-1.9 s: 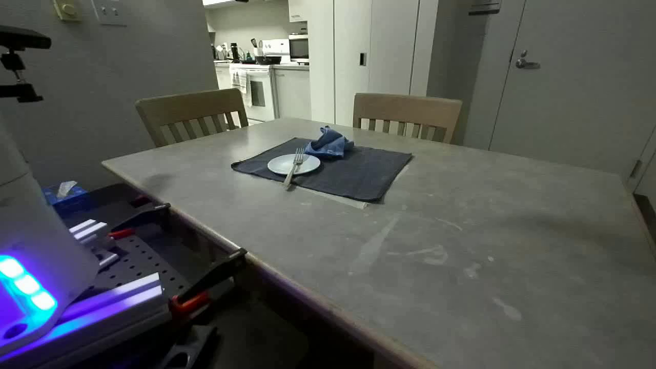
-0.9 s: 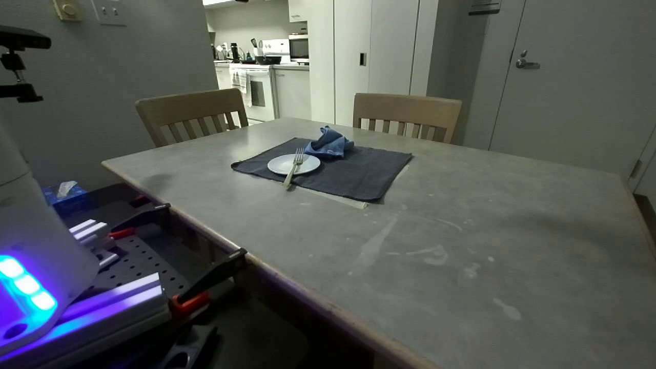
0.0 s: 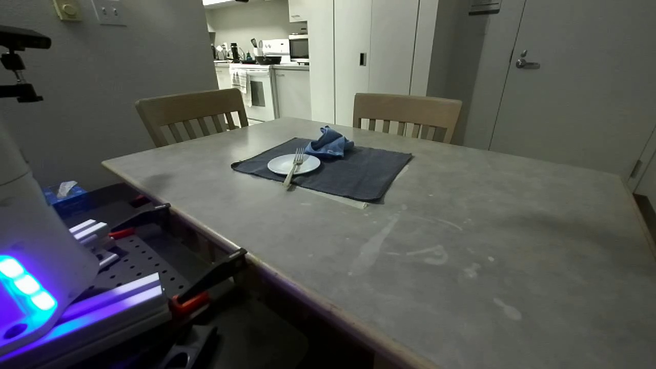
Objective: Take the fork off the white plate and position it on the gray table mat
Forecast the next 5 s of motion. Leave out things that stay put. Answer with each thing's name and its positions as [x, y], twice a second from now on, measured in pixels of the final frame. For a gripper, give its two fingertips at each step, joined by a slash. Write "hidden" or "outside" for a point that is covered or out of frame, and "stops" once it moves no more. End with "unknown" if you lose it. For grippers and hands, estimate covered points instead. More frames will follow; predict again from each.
gripper: outside outside/[243, 0] [241, 18]/[221, 26] [240, 74]/[219, 69] [237, 90]/[215, 80] [248, 97]/[225, 86] [262, 127]/[234, 115] [268, 136]/[239, 125] [281, 142]/[250, 138] [277, 145]/[245, 142] [295, 152]/[263, 149]

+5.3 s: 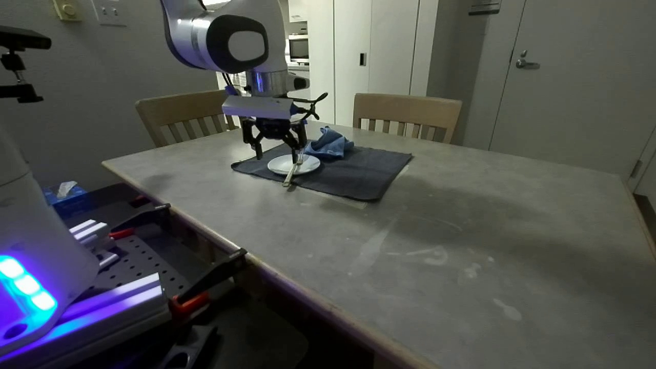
silver fork: [294, 167] [294, 167] [294, 167] [294, 167] [293, 167] [293, 167] [307, 168] [322, 169] [333, 172] [337, 173] [340, 174]
gripper: [294, 160]/[262, 158] [305, 166]/[272, 166] [309, 167]/[277, 166] [306, 165]/[287, 165] [298, 164]/[295, 164] [298, 164]/[295, 164] [314, 166]/[312, 166] [326, 168]/[324, 168] [338, 171]/[336, 171] [345, 170]/[343, 170] [346, 172]/[343, 173]

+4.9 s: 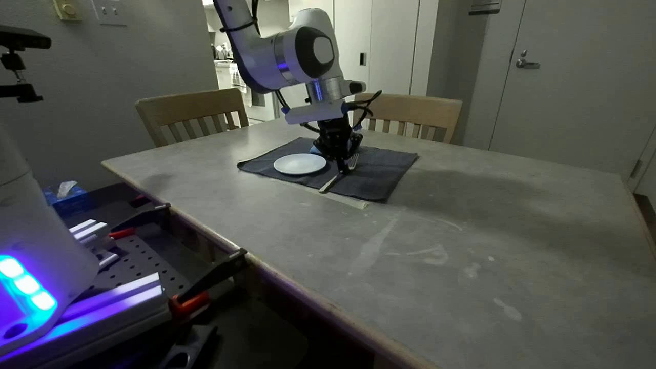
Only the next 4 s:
silver fork: [340, 173] [338, 181] [329, 181] [326, 180] [323, 177] [324, 177] stops
gripper: [345, 172]/[343, 172] [344, 179]/[342, 179] [336, 181]/[334, 180] [329, 177]/[327, 177] [330, 177]/[327, 177] [330, 177]/[328, 177] [331, 176]/[328, 176] [334, 175]/[327, 175] [348, 168]/[324, 170]

